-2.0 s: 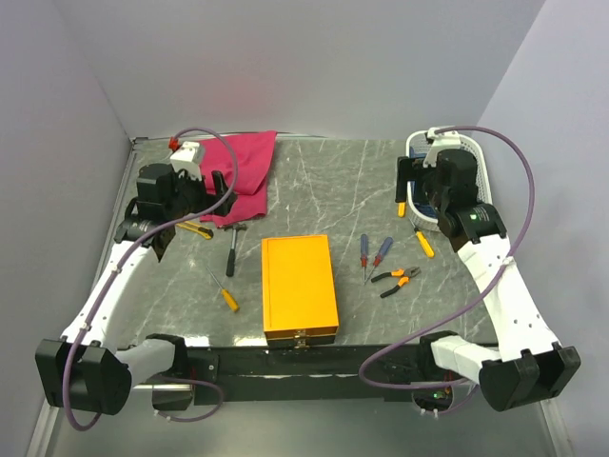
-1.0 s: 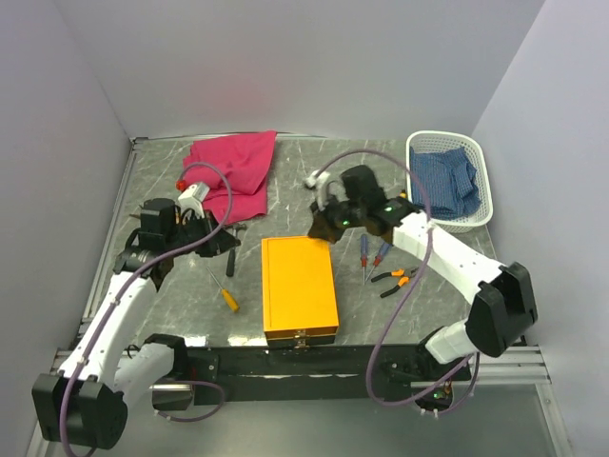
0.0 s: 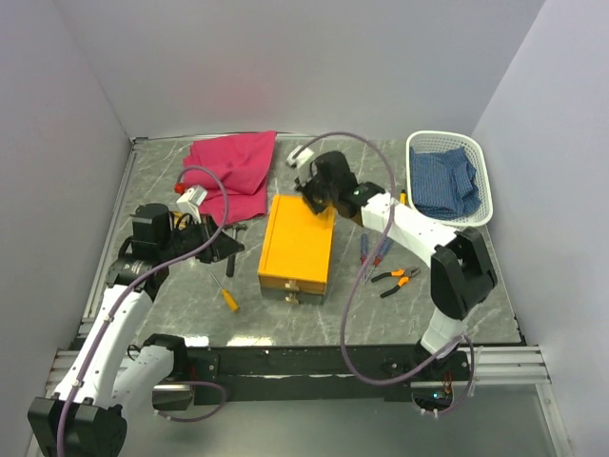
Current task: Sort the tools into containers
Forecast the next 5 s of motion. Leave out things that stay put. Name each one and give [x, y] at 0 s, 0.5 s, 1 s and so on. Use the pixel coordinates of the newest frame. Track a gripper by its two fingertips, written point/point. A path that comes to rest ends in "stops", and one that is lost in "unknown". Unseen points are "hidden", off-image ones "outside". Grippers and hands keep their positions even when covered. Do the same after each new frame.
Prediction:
yellow and teal drawer box: [297, 248] [318, 197] [319, 198] stops
clear plastic drawer: [296, 255] [311, 199] stops
robot's left gripper: [242, 246]/[243, 246] [260, 235]/[260, 235] [271, 204]/[275, 203] [276, 199]/[279, 198] [257, 194]/[274, 189] [265, 210]/[273, 203] [274, 214]/[281, 207] [281, 210]/[284, 206] [260, 207]/[260, 207] [261, 216]/[268, 208] [282, 214]/[285, 208]
robot's right gripper: [305, 199]/[305, 199] [348, 164]/[348, 164] [357, 183]/[357, 183] [354, 189]/[354, 189] [337, 180]/[354, 170] [328, 180]/[346, 169] stops

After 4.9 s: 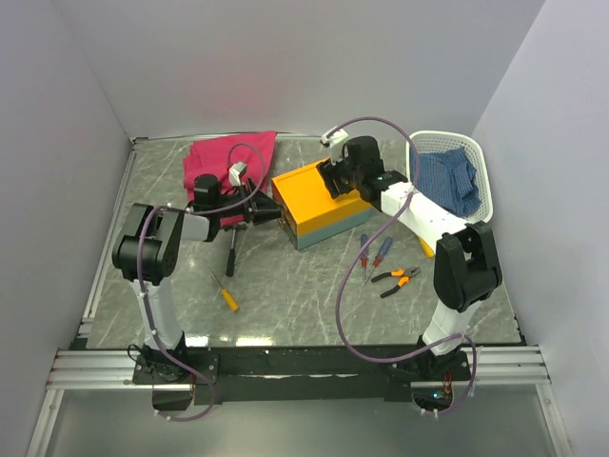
clear plastic drawer: [314, 199] [309, 202] [290, 212] [280, 217] stops
slim yellow screwdriver: [224, 290] [224, 290] [224, 290] [224, 290] [224, 290] [224, 290] [224, 290] hidden [208, 283] [240, 218] [261, 198]
robot's left gripper: [281, 215]/[284, 208] [278, 215]/[279, 211] [252, 230]/[255, 226] [226, 238]/[237, 229] [159, 199]/[181, 188] [106, 189]/[135, 167] [109, 178]/[140, 157] [106, 172]/[137, 151] [94, 162]/[125, 139] [102, 149]/[130, 127] [117, 152]/[142, 132]
robot's right gripper: [327, 185]/[343, 173] [327, 184]/[344, 172] [327, 183]/[344, 171] [322, 185]/[339, 172] [245, 250]/[256, 228] [222, 310]/[232, 289] [220, 307]/[232, 290] [229, 304]/[233, 296] [226, 291]/[228, 287] [250, 203]/[252, 198] [283, 210]/[284, 206]

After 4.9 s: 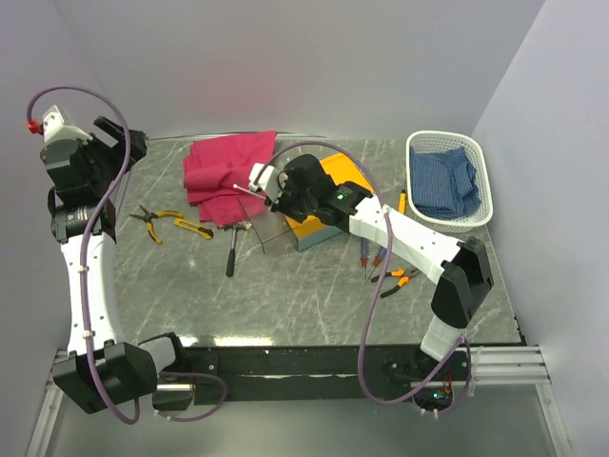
slim yellow screwdriver: [260, 196] [266, 209] [273, 218] stops
yellow-handled screwdriver: hidden hidden hidden [422, 238] [422, 238] [422, 238] [419, 244] [377, 220] [304, 195] [265, 192] [261, 219]
robot's left gripper: [116, 152]/[141, 132] [121, 157]/[146, 137] [133, 156]/[156, 138] [150, 159]/[174, 143] [151, 165]/[176, 150] [152, 167]/[176, 153] [152, 168]/[177, 154] [153, 166]/[177, 152] [150, 159]/[174, 145] [141, 162]/[168, 149] [141, 167]/[168, 153]
robot's right gripper: [282, 208]/[284, 204] [280, 222]/[282, 218] [295, 211]/[307, 192] [396, 239]/[418, 227] [419, 246]/[438, 237] [421, 249]/[432, 244] [424, 252]/[427, 250] [405, 234]/[408, 232] [308, 206]/[310, 202] [280, 209]/[282, 206] [275, 221]/[283, 211]

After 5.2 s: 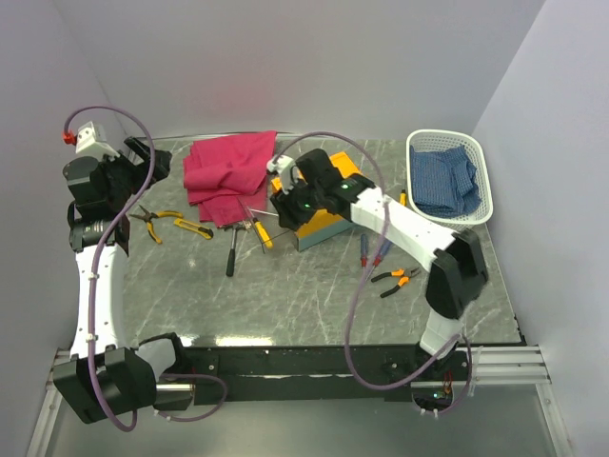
blue and red screwdriver: [379, 258] [379, 258] [379, 258] [382, 258] [371, 196] [303, 193] [270, 199] [269, 211] [270, 216] stops
robot's left gripper: [141, 166]/[168, 152] [146, 168]/[171, 153] [142, 175]/[167, 160] [140, 179]/[164, 163] [154, 165]/[179, 151] [152, 166]/[179, 154] [121, 169]/[149, 154] [119, 179]/[145, 163] [125, 178]/[149, 161] [122, 176]/[146, 158] [116, 180]/[141, 162]
robot's right gripper: [281, 223]/[290, 212] [365, 238]/[378, 237] [381, 242]/[392, 245] [386, 244]/[389, 245] [369, 170]/[373, 170] [265, 180]/[267, 177] [253, 191]/[255, 188] [255, 205]/[260, 193] [335, 200]/[353, 194] [360, 225]/[375, 226] [361, 248]/[375, 250]

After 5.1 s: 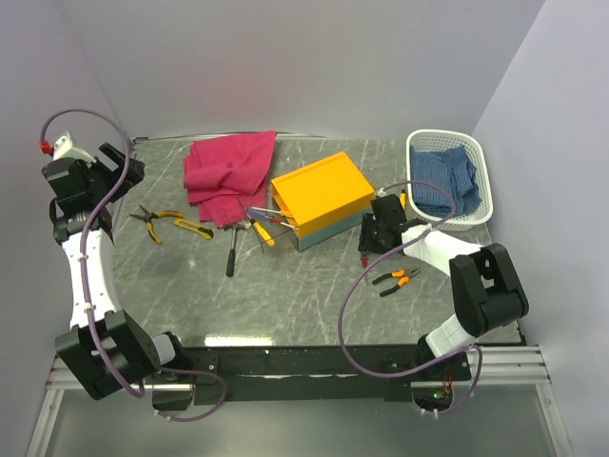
blue and red screwdriver: [364, 257] [368, 256] [340, 223] [291, 191] [265, 205] [265, 222] stops
robot's left gripper: [117, 181]/[141, 163] [119, 182]/[142, 163] [121, 179]/[143, 160] [124, 180]/[146, 162] [130, 189]/[151, 170] [131, 190]/[151, 171] [132, 190]/[152, 171] [130, 192]/[151, 173] [132, 195]/[152, 176] stops
robot's right gripper: [360, 247]/[373, 250] [367, 250]/[367, 250] [370, 194]/[373, 194] [273, 191]/[275, 188] [252, 195]/[255, 191] [288, 172]/[301, 165] [379, 179]/[390, 181] [385, 186]/[393, 187] [395, 199]/[408, 198] [390, 204]/[402, 204] [391, 206]/[404, 206]

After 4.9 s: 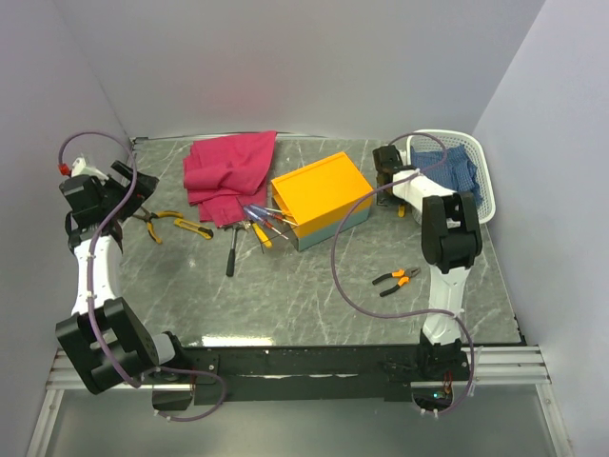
clear plastic drawer: [279, 217] [279, 217] [279, 217] [279, 217] [279, 217] [279, 217] [279, 217] [280, 217] [287, 213] [303, 204] [313, 200]
yellow screwdriver with black collar: [402, 196] [399, 195] [393, 188] [378, 159] [307, 159] [258, 214] [263, 217] [267, 227] [271, 225] hidden hidden
robot's left gripper: [136, 198]/[155, 179] [137, 199]/[155, 179] [136, 197]/[155, 177] [133, 192]/[152, 173] [129, 187]/[149, 168] [129, 188]/[150, 170] [148, 206]/[165, 187] [224, 214]/[224, 214] [252, 210]/[252, 210] [273, 204]/[273, 204] [280, 199]/[280, 199]
robot's right gripper: [389, 204]/[402, 204] [394, 208]/[405, 209] [392, 209]/[392, 209] [377, 170]/[379, 170] [304, 181]/[306, 179] [275, 227]/[276, 225] [278, 229]/[283, 223] [299, 186]/[299, 186] [343, 169]/[343, 169] [336, 173]/[336, 173] [334, 173]/[334, 173]

